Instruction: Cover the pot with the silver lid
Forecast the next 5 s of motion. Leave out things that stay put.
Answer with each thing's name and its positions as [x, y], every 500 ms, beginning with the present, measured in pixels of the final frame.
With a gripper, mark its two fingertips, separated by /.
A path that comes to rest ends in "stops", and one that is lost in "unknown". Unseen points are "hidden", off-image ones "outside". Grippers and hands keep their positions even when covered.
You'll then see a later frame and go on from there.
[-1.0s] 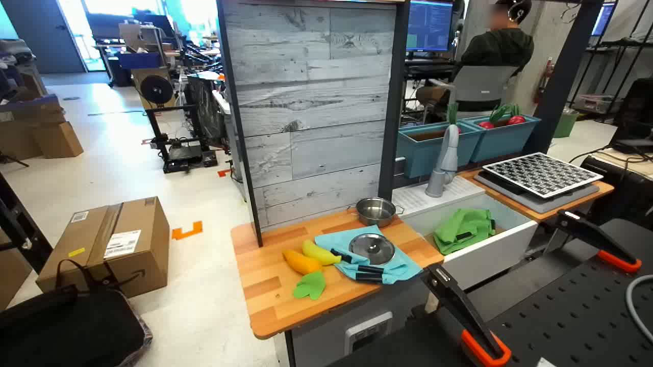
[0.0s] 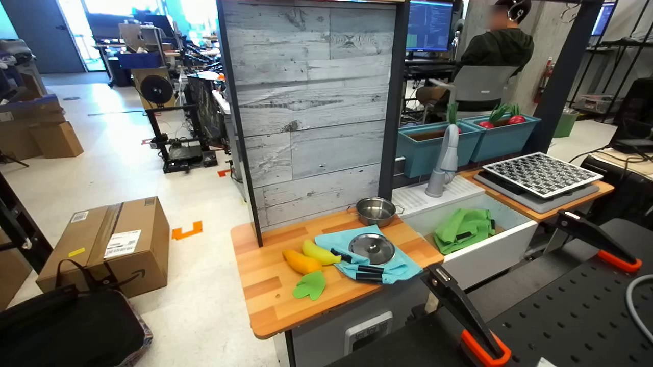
silver pot lid: [371, 249] [371, 249] [371, 249] [371, 249] [371, 249] [371, 249] [372, 248] [373, 246] [374, 244] [379, 231] [383, 213]
gripper: outside [494, 64]/[451, 71] [428, 163]/[386, 165] [404, 220]/[363, 221] [402, 239]/[362, 238] [393, 243]/[353, 244] [379, 246]/[361, 248] [377, 244]/[368, 245] [377, 241]/[369, 242] [382, 232]/[373, 233] [390, 208]/[382, 209]

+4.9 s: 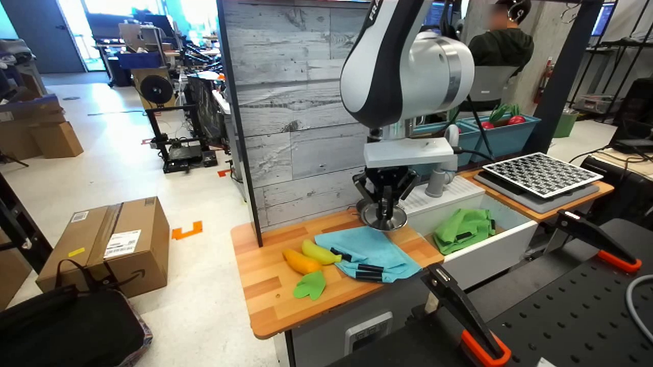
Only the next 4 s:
silver pot lid: [384, 216] [383, 204] [380, 203] [375, 208] stops
gripper: [389, 214]/[380, 215] [389, 198]/[381, 199] [386, 201]/[378, 201] [380, 208]/[372, 208] [376, 207]/[368, 207] [375, 203]/[367, 203] [383, 210]/[364, 208] [396, 207]/[361, 204] [392, 202]/[357, 200]

